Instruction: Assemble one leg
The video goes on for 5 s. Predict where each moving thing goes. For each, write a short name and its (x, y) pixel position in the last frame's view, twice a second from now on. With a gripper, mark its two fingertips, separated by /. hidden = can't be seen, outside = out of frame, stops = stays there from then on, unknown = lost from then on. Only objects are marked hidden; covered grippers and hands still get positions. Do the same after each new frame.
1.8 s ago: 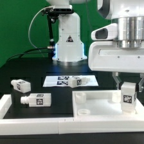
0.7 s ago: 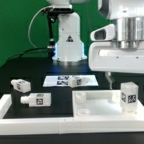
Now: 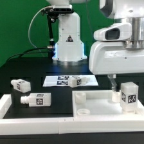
gripper: (119, 91)/outside (126, 90)/(138, 90) (126, 89)/(136, 92) (126, 89)/(134, 92) (121, 90)/outside (119, 91)/outside (123, 91)/(139, 91) (125, 91)/(137, 92) (128, 91)/(134, 93) (122, 89)/(140, 93) (115, 89)/(143, 91)

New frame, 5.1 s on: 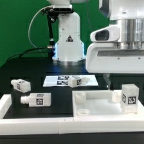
gripper: (114, 90)/(142, 90) (118, 92)/(139, 91) (123, 91)/(135, 92) (126, 90)/(135, 93) (130, 90)/(135, 93) (123, 91)/outside (120, 92)/outside (120, 95)/(143, 95) (125, 94)/(137, 96) (127, 93)/(134, 96) (131, 93)/(132, 97)

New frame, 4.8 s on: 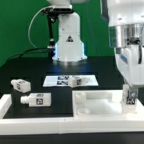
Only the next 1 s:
gripper: (130, 93)/(133, 97) (132, 93)/(132, 97) (134, 79)/(137, 85)

